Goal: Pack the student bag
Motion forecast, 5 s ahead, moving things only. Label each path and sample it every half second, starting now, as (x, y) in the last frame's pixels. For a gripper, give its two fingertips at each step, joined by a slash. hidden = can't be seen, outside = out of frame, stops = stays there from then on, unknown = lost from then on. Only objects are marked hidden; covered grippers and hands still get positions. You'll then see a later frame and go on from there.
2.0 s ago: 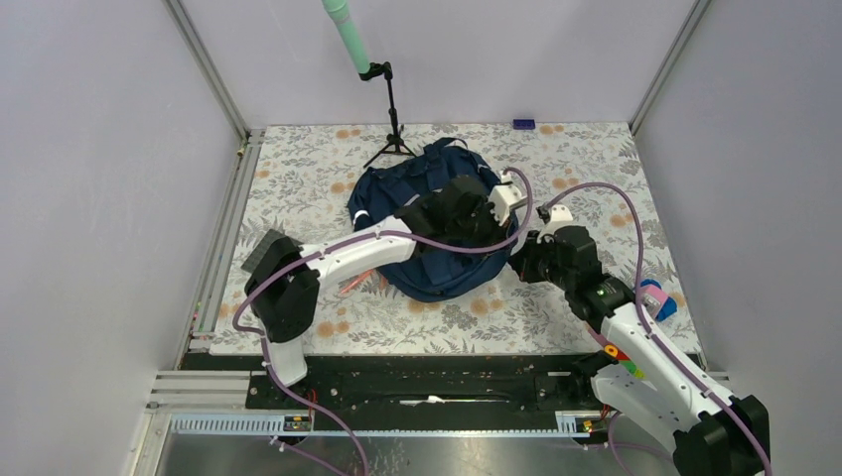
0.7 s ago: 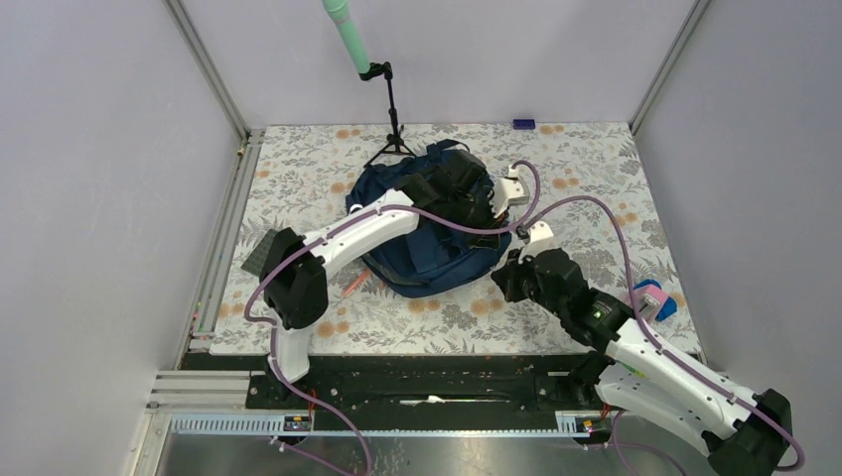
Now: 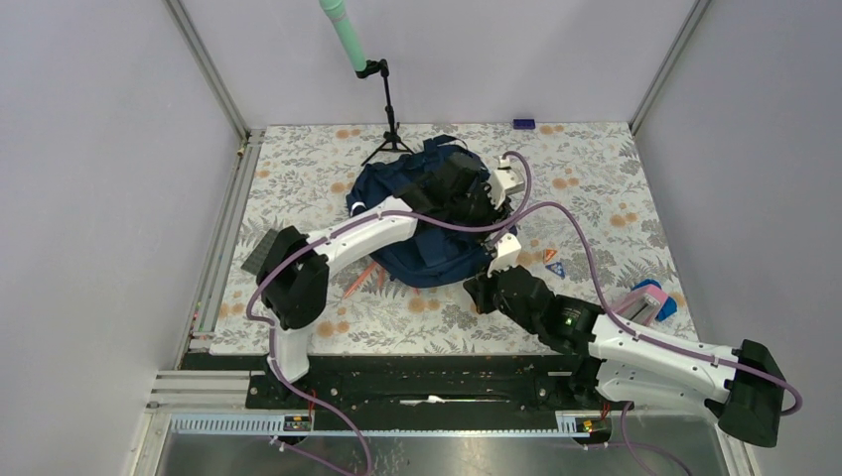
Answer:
navy blue backpack: (429, 214) (437, 214) (445, 207) (445, 206) (445, 207) (446, 208) (447, 210) (447, 210) (447, 210) (447, 210) (446, 200)
robot's left gripper: (502, 227)/(507, 236) (457, 177)/(484, 206) (416, 222)/(444, 249) (438, 245)/(460, 272) (461, 259)/(463, 262) (474, 257)/(474, 257) (474, 257)/(474, 257) (473, 248)/(473, 248) (437, 232)/(460, 254) (401, 230)/(431, 249) (423, 237)/(446, 263)
robot's right gripper: (465, 284)/(465, 284) (483, 271)/(483, 271) (496, 254)/(496, 254) (497, 256)/(497, 256) (501, 260)/(501, 260) (508, 265)/(508, 265) (487, 278)/(487, 278) (456, 275)/(456, 275) stops

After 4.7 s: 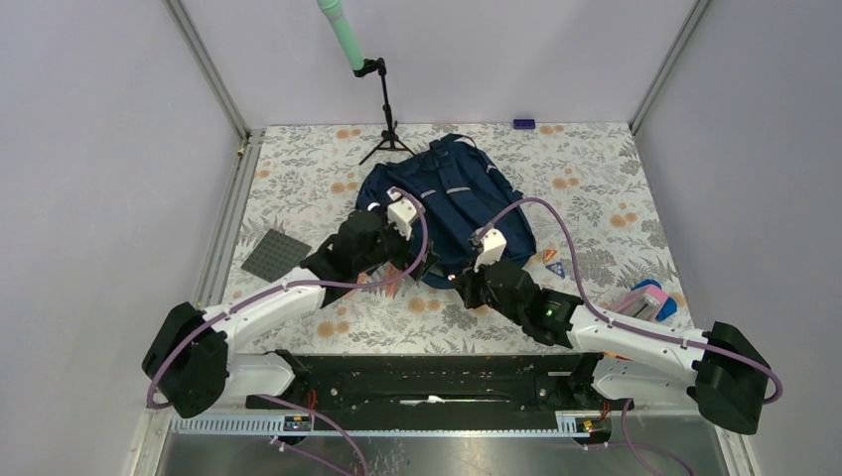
navy blue backpack: (447, 210) (446, 190) (444, 169) (452, 161) (466, 162) (481, 163) stops
robot's left gripper: (412, 232)/(439, 256) (424, 221)/(449, 247) (428, 116)/(460, 138) (433, 100)/(464, 115) (468, 112)/(478, 118) (482, 91)/(482, 91) (474, 102)/(474, 102) (470, 106)/(471, 106) (466, 106)/(467, 106) (466, 111)/(466, 111) (466, 115)/(466, 115)
robot's right gripper: (452, 280)/(452, 280) (469, 257)/(469, 257) (477, 162)/(477, 162) (469, 142)/(469, 142) (481, 139)/(481, 139) (500, 101)/(500, 101) (463, 137)/(463, 137) (454, 146)/(454, 146) (415, 205)/(435, 187) (517, 167)/(561, 157) (529, 149)/(569, 141)

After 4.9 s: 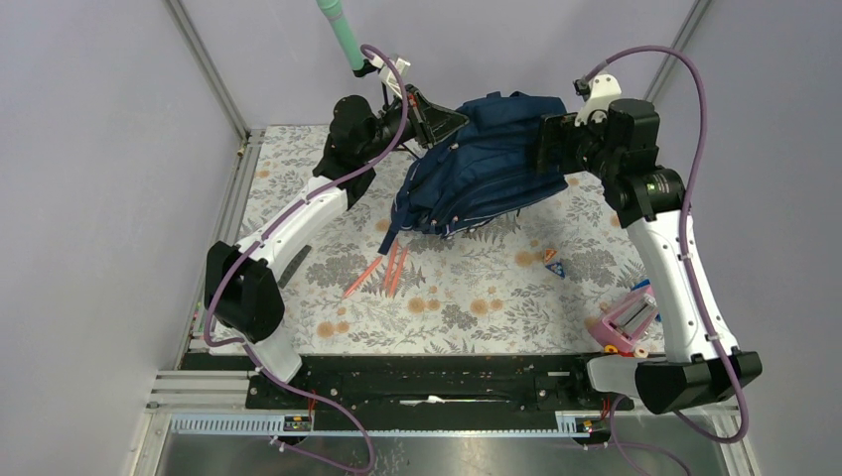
robot's left gripper: (466, 115)/(466, 115) (466, 119)/(467, 120) (398, 91)/(424, 116) (421, 156)/(438, 166) (426, 160)/(444, 157) (437, 151)/(450, 144) (446, 139)/(446, 139) (433, 142)/(433, 142) (404, 163)/(404, 163) (396, 180)/(396, 180) (393, 199)/(403, 193)
robot's right gripper: (529, 149)/(569, 142) (542, 142)/(542, 142) (547, 132)/(547, 132) (539, 129)/(539, 129) (539, 132)/(539, 132) (539, 136)/(539, 136) (539, 138)/(539, 138) (542, 140)/(542, 140) (552, 138)/(552, 138) (551, 138)/(551, 138) (544, 138)/(544, 138)

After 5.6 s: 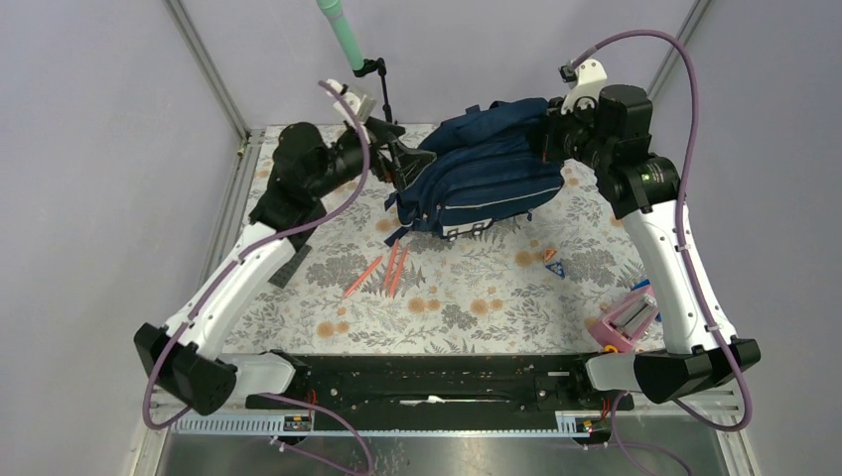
navy blue backpack: (482, 170) (477, 168) (473, 165) (465, 157) (457, 148) (449, 140) stops
robot's left gripper: (406, 130)/(435, 154) (437, 147)/(452, 163) (443, 152)/(444, 153) (420, 131)/(422, 132) stops
robot's right gripper: (527, 133)/(527, 133) (521, 132)/(521, 132) (511, 120)/(548, 115) (485, 178)/(516, 175) (423, 204)/(446, 199) (421, 195)/(439, 197) (421, 189)/(434, 193) (422, 187)/(433, 191) (432, 186)/(432, 186) (432, 178)/(432, 178) (436, 168)/(436, 168)

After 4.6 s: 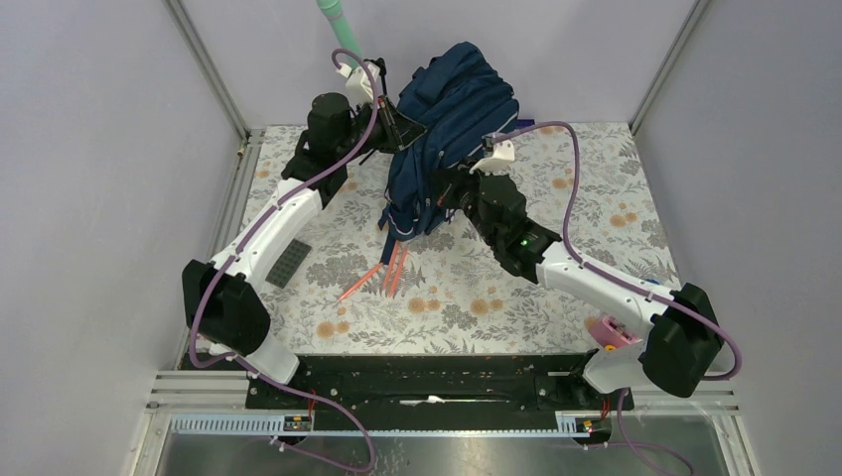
robot's right gripper: (433, 171)/(433, 171) (439, 163)/(439, 163) (474, 121)/(474, 121) (474, 122)/(495, 131) (466, 128)/(494, 119) (456, 144)/(477, 133) (463, 137)/(464, 137) (509, 119)/(509, 119) (542, 123)/(542, 123) (534, 134)/(534, 134) (546, 175)/(571, 188)

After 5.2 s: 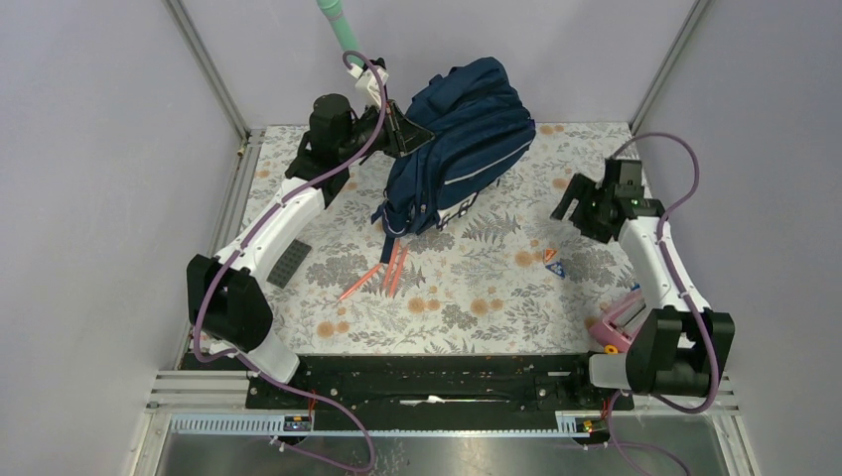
small orange item: (550, 254) (550, 254) (548, 253) (545, 251) (541, 255) (532, 268) (530, 275) (531, 275) (520, 273) stops
robot's right gripper: (552, 216)/(580, 231) (539, 240)/(564, 254) (543, 249)/(560, 259) (540, 247)/(551, 253) (542, 249)/(546, 251) (531, 262)/(537, 264) (518, 275)/(541, 282) (516, 273)/(536, 277) (510, 274)/(526, 276) (512, 265)/(523, 266) (518, 265)/(518, 265)

